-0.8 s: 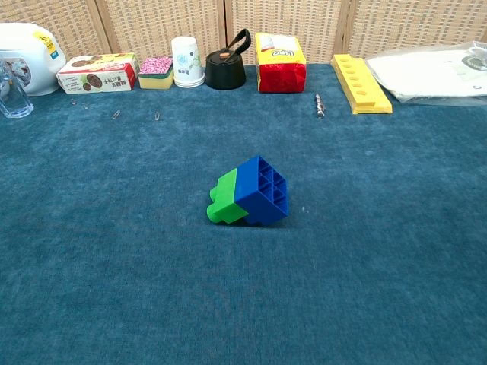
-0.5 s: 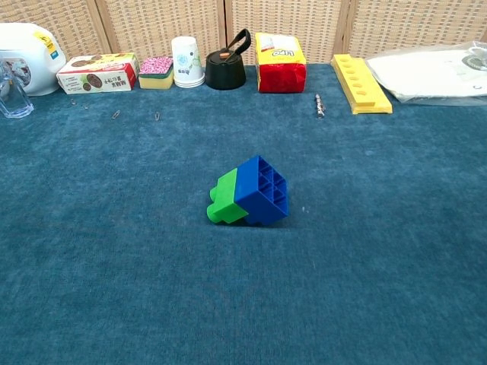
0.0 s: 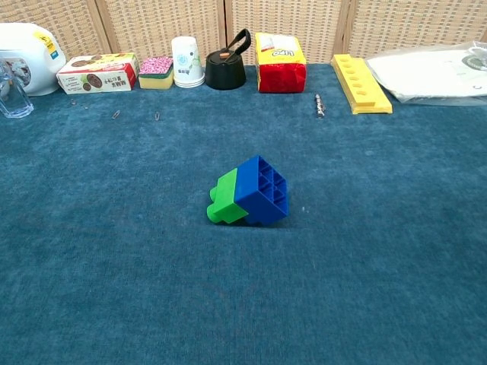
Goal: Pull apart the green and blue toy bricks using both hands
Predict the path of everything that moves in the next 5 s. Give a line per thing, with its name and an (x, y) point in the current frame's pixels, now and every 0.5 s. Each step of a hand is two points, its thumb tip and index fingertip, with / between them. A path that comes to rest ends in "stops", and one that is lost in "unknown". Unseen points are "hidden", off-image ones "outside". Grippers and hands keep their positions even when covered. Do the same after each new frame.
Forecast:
green toy brick: (227, 197) (227, 197) (227, 197) (227, 197) (227, 197) (227, 197) (228, 196) (229, 186) (224, 146) (227, 90) (222, 47)
blue toy brick: (260, 191) (260, 191) (260, 191) (260, 191) (260, 191) (261, 190) (261, 189) (263, 179) (267, 148) (276, 106) (272, 70)
right robot hand: outside outside (348, 151)/(323, 68) (313, 172)/(291, 89) (263, 206)/(248, 124) (247, 212)/(243, 147) (251, 201)/(258, 158) (254, 191)/(269, 155) (260, 147)/(282, 126) (277, 90)/(288, 93) (278, 43)/(284, 62)

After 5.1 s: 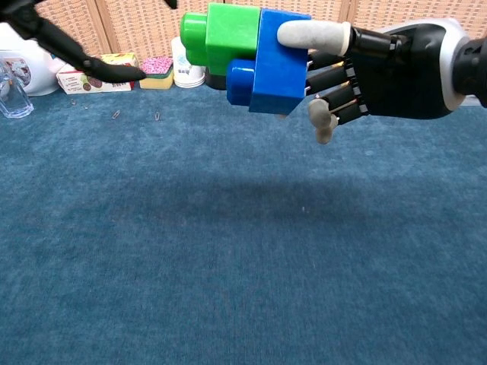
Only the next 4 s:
green toy brick: (221, 38) (220, 30) (225, 21) (193, 22) (136, 34) (51, 75) (50, 119) (106, 148) (188, 172)
blue toy brick: (271, 62) (270, 56) (271, 56) (278, 58) (287, 76) (301, 131) (330, 176) (338, 187) (335, 186)
left robot hand: (146, 75)/(174, 7) (209, 72)/(222, 0) (231, 59)/(232, 0) (201, 55)/(195, 0) (145, 65)/(141, 12) (60, 103)/(63, 56) (53, 142)/(59, 104) (103, 167)/(113, 135) (105, 165)/(131, 106)
right robot hand: (278, 34)/(283, 56) (279, 24)/(283, 49) (283, 24)/(284, 50) (290, 25)/(290, 52) (295, 51)/(299, 68) (302, 127)/(313, 114) (322, 176)/(318, 139) (345, 161)/(326, 107) (384, 111)/(369, 48)

